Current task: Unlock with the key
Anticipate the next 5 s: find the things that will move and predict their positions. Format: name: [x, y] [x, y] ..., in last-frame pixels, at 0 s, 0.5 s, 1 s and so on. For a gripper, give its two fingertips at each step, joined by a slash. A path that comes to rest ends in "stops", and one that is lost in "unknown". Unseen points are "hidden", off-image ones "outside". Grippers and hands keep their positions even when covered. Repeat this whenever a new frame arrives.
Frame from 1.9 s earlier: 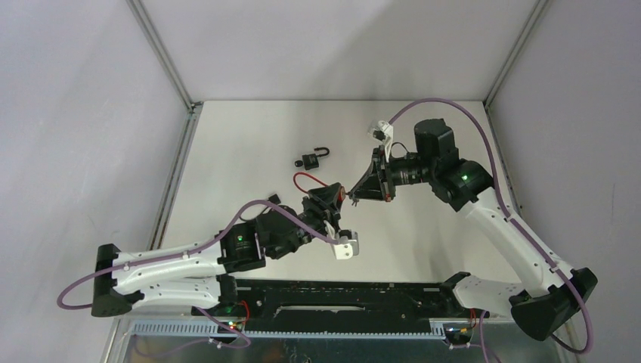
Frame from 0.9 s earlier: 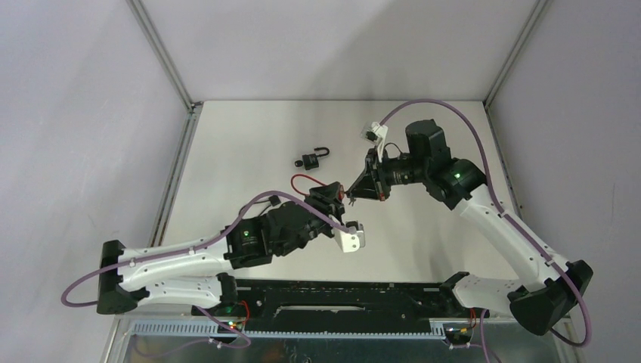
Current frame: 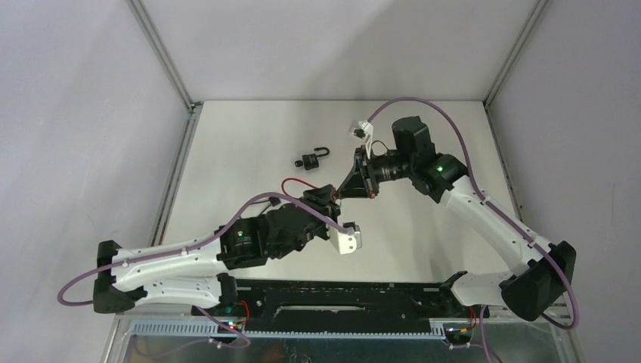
red cable padlock: [311, 191] [311, 186] [311, 187] [337, 184] [347, 199] [349, 207] [345, 202] hidden hidden hidden hidden
small silver keys: [340, 198] [343, 191] [345, 188] [364, 185] [374, 198] [377, 204] [373, 200] hidden hidden hidden hidden
robot's left gripper: [335, 190]/[336, 200] [338, 183]/[339, 192] [337, 184]/[337, 192] [357, 179]/[360, 191] [372, 189]/[374, 199] [372, 198]/[373, 209] [368, 198]/[370, 208] [360, 178]/[363, 189] [359, 174]/[361, 186] stops
robot's right gripper: [334, 195]/[334, 195] [338, 187]/[338, 187] [340, 183]/[337, 185] [378, 195]/[376, 182] [384, 202]/[383, 187] [378, 201]/[377, 194] [372, 199]/[372, 199] [367, 181]/[367, 180] [364, 176]/[364, 170] [355, 179]/[355, 174] [348, 180]/[348, 178]

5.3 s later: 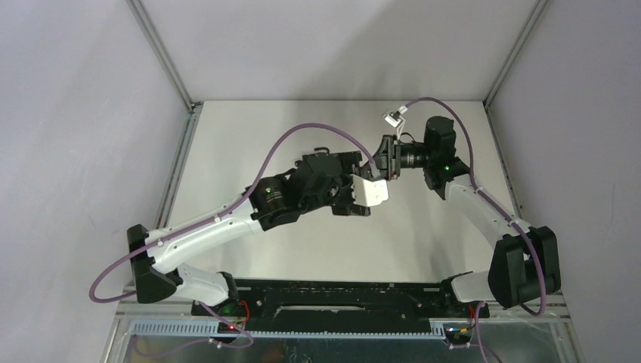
robot's left gripper: [353, 161]/[359, 195] [317, 154]/[323, 191] [307, 160]/[314, 196] [348, 157]/[354, 190] [359, 158]/[361, 181] [360, 167]/[360, 168] [361, 161]/[361, 178] [364, 166]/[362, 178] [363, 173]/[359, 186] [362, 169]/[354, 192] [322, 168]/[315, 200]
robot's right gripper: [355, 176]/[355, 174] [365, 176]/[364, 174] [367, 172]/[367, 171] [367, 169]/[366, 168] [367, 169]/[366, 168] [367, 167]/[367, 167] [367, 170]/[367, 169] [366, 173]/[366, 172] [366, 180]/[366, 179] [366, 179]/[366, 178] [378, 164]/[379, 163]

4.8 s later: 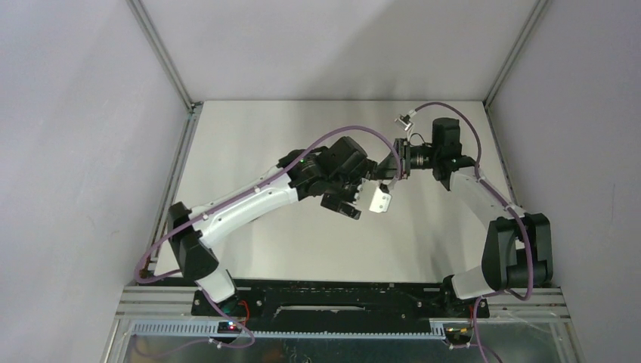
red cable padlock: hidden [369, 156] [368, 168] stops
small silver keys: hidden hidden hidden hidden [430, 159] [430, 159] [429, 159] [425, 160] [418, 160] [382, 166] [369, 178]
robot's left gripper: [352, 167]/[342, 198] [291, 179]/[288, 211] [285, 177]/[293, 206] [274, 176]/[289, 202] [265, 182]/[283, 204] [272, 187]/[289, 209] [275, 186]/[291, 208] [276, 187]/[292, 208] [295, 172]/[310, 194] [347, 164]/[350, 191] [363, 171]/[363, 191]
robot's right gripper: [369, 175]/[370, 174] [388, 164]/[390, 165] [390, 169]/[392, 171] [389, 167]/[404, 172] [409, 149]/[427, 148] [424, 157]/[439, 156] [426, 156]/[436, 155] [427, 157]/[430, 157] [422, 156]/[422, 156] [383, 156]/[383, 156] [369, 171]/[369, 171]

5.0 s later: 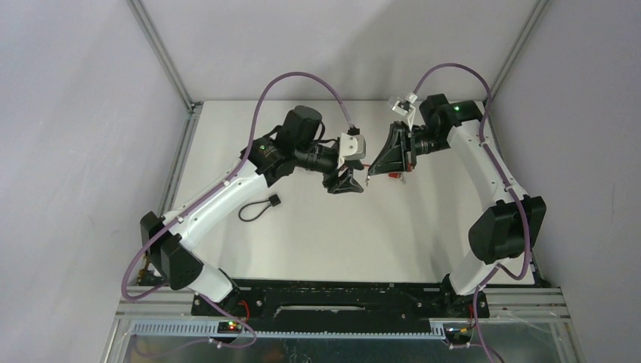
robot's left gripper: [364, 171]/[364, 190] [369, 182]/[368, 188] [366, 189]/[366, 189] [363, 186]/[363, 186] [361, 189]/[361, 189] [364, 189]/[364, 189] [364, 189]/[364, 189] [363, 193]/[363, 193] [362, 194]/[362, 194] [360, 188]/[360, 199] [365, 190]/[365, 193]
robot's right gripper: [369, 171]/[369, 171] [367, 174]/[367, 174] [367, 175]/[367, 175] [369, 185]/[367, 178] [365, 188]/[364, 173] [359, 191]/[358, 186] [366, 190]/[365, 179] [364, 187]/[363, 176] [361, 180]/[361, 180] stops

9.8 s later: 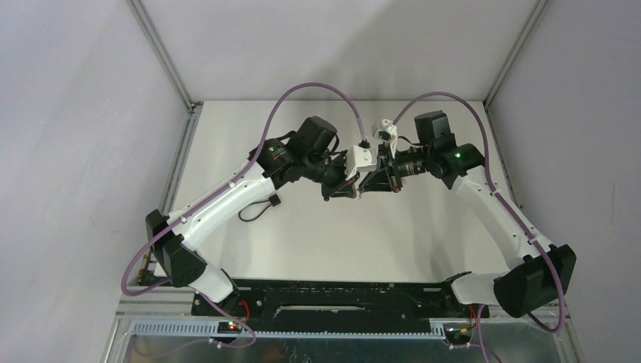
small silver keys: [359, 192] [368, 197] [374, 203] [376, 206] [377, 204] [382, 192] [378, 199] [374, 213] [370, 222] stops
black cable padlock: [260, 208] [260, 208] [260, 208] [260, 208] [263, 208] [303, 206] hidden hidden hidden [341, 230] [342, 231]
robot's left gripper: [356, 196]/[356, 196] [331, 174]/[336, 198] [269, 194]/[278, 215] [266, 199]/[273, 215] [276, 200]/[278, 205] [320, 188]/[321, 197] [341, 220]/[336, 230] [345, 232]/[339, 241] [346, 218]/[342, 228] [357, 224]/[354, 234] [360, 224]/[356, 234]
robot's right gripper: [359, 187]/[359, 187] [368, 191]/[368, 191] [377, 200]/[377, 200] [377, 201]/[377, 201] [379, 201]/[379, 201] [383, 189]/[383, 189] [380, 191]/[380, 191] [377, 216]/[377, 216] [370, 217]/[370, 217] [372, 214]/[372, 214] [366, 223]/[366, 223]

